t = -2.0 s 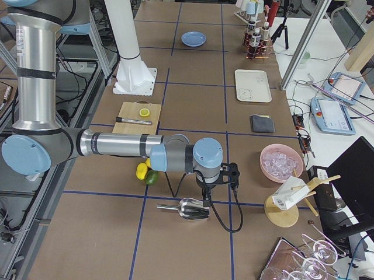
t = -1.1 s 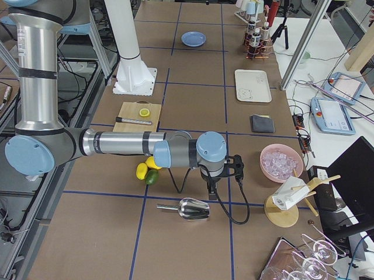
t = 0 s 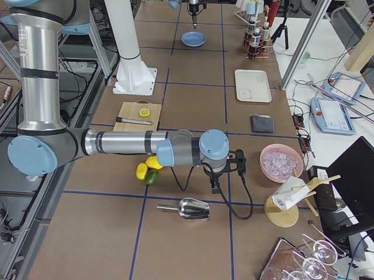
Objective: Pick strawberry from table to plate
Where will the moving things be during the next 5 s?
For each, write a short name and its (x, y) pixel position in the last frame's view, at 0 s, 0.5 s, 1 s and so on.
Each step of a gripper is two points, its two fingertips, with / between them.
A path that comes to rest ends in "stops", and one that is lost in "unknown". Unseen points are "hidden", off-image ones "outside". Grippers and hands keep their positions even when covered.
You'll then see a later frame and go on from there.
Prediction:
blue plate: (193, 39) (193, 39) (193, 39) (194, 39) (194, 39) (196, 40) (204, 51) (211, 61) (203, 73) (199, 77) (198, 79)
robot's left gripper: (194, 26)/(194, 29) (194, 30)/(194, 33) (193, 32)/(194, 35) (193, 33)/(193, 35) (193, 33)/(193, 33) (194, 32)/(194, 32) (204, 38)/(204, 38) (207, 53)/(207, 53) (197, 66)/(197, 67) (192, 71)/(192, 71) (191, 69)/(193, 71)
robot's right gripper: (213, 166)/(215, 188) (214, 166)/(216, 187) (215, 165)/(217, 186) (215, 164)/(217, 185) (215, 164)/(217, 185) (215, 163)/(218, 184) (215, 161)/(218, 182) (217, 148)/(218, 167) (217, 133)/(215, 151) (213, 125)/(211, 141) (211, 125)/(209, 140)

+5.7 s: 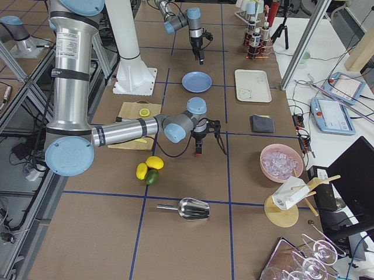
red strawberry: (198, 153) hidden hidden hidden hidden hidden hidden hidden hidden (199, 81) (199, 81)
robot's left gripper: (196, 61)/(200, 65) (199, 56)/(202, 60) (199, 55)/(203, 59) (200, 55)/(204, 59) (203, 50)/(206, 54) (211, 35)/(212, 40) (216, 21)/(215, 27) (217, 15)/(216, 21) (218, 12)/(217, 19) stops
robot's right gripper: (200, 139)/(200, 153) (199, 145)/(199, 159) (198, 149)/(198, 160) (198, 151)/(198, 156) (205, 132)/(205, 137) (208, 95)/(208, 99) (200, 78)/(200, 82) (198, 79)/(197, 82) (198, 79)/(198, 83) (199, 76)/(198, 84) (202, 66)/(201, 76)

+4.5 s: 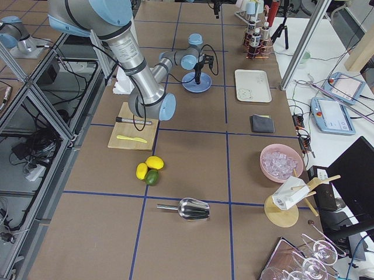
robot's left gripper: (218, 12)/(217, 19) (218, 11)/(217, 18) (216, 2)/(214, 8) outside/(211, 1) outside/(208, 1) stops
robot's right gripper: (199, 75)/(198, 84) (203, 65)/(201, 75) (210, 76)/(212, 86) (218, 101)/(223, 113) (222, 134)/(227, 151) (218, 171)/(222, 191) (209, 183)/(212, 204) (204, 187)/(207, 209) (206, 188)/(208, 210) (207, 187)/(209, 209) (208, 186)/(210, 208)

